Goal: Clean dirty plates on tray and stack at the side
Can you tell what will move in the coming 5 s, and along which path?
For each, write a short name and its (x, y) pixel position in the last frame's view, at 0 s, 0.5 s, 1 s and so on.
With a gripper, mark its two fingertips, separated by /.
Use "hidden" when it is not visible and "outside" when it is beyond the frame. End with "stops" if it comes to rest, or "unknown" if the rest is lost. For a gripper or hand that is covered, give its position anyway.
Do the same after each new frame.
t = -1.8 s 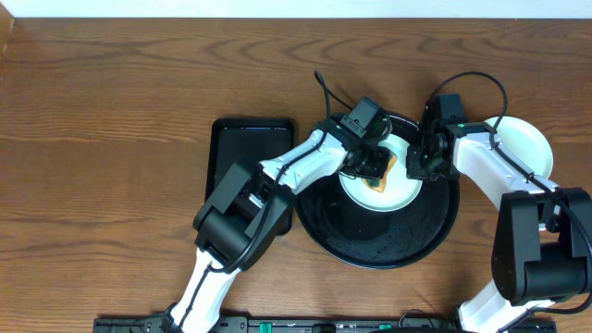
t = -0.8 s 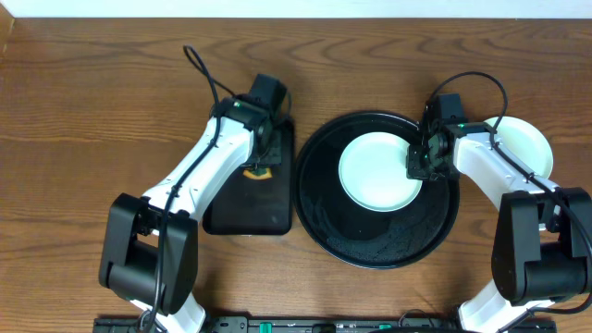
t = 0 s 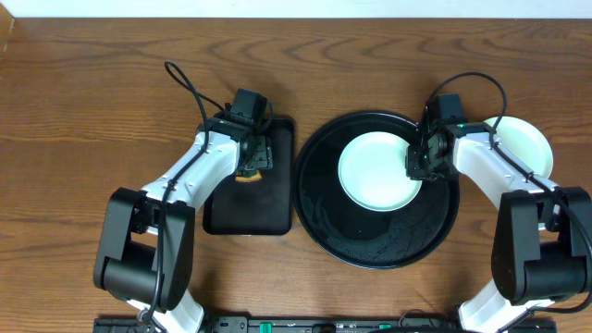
pale green plate: (380, 171) (379, 171) (382, 164) (396, 146) (389, 142) (376, 136) (392, 132) (465, 133) (512, 146) (508, 153) (508, 153)
robot's right gripper: (413, 171)/(424, 172) (418, 169)/(418, 169) (426, 158)/(426, 158) (450, 136)/(450, 136) (419, 130)/(419, 130) (402, 141)/(402, 141) (406, 135)/(406, 135) (540, 139)/(540, 139) (552, 162)/(555, 165) (505, 136)/(527, 147) (403, 133)/(444, 125)

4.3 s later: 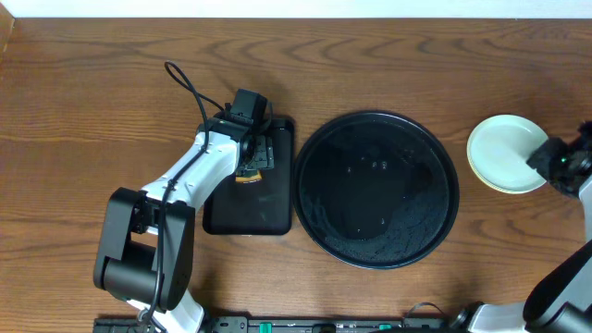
robot's left gripper: (224, 160)/(259, 157) (224, 160)/(259, 157) (224, 160)/(259, 157) (224, 160)/(259, 157) (224, 160)/(259, 157) (224, 160)/(259, 157) (224, 160)/(259, 157) (224, 160)/(259, 157) (223, 160)/(259, 157) (219, 153)/(256, 149) (143, 148)/(192, 133)
robot's right gripper: (535, 153)/(552, 168) (422, 128)/(464, 125) (397, 135)/(436, 125) (401, 138)/(442, 127) (452, 123)/(525, 99) (444, 185)/(514, 172) (418, 197)/(469, 182) stops

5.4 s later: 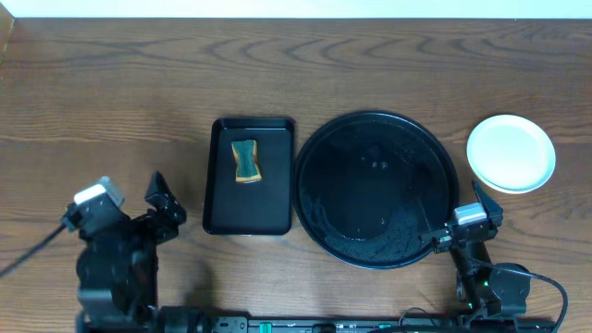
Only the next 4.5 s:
robot's left gripper: (108, 190)/(150, 167) (105, 181)/(146, 174) (140, 186)/(175, 174) (155, 197)/(188, 184) stops

